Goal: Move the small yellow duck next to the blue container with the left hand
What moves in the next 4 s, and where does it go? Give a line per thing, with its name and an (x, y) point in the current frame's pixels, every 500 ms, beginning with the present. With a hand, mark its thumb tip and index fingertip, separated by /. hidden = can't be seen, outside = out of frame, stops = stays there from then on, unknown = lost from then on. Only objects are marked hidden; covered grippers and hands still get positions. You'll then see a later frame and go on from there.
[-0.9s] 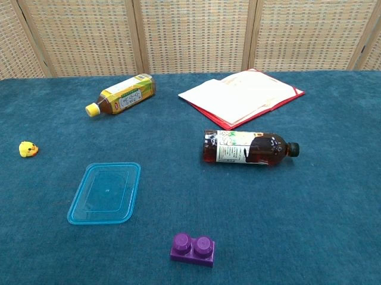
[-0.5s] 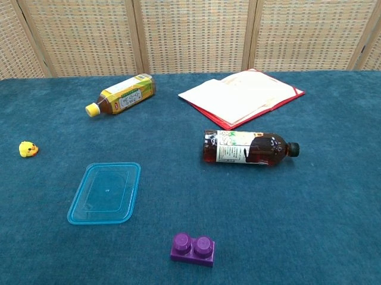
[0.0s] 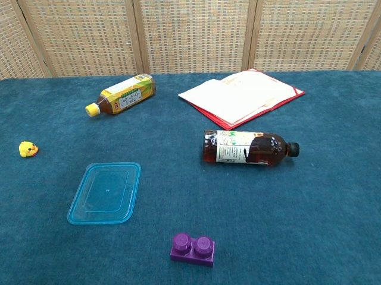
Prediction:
small yellow duck: (29, 149) (29, 149) (29, 149) (29, 146) (36, 133) (57, 172) (60, 183) (62, 185) (64, 187)
left robot hand: outside (17, 154)/(28, 136) (22, 154)/(32, 139) (26, 152)/(33, 140) (32, 140)/(40, 126) (48, 179)/(64, 165) (52, 190)/(66, 176) (36, 117)/(36, 88) (27, 73)/(18, 36)

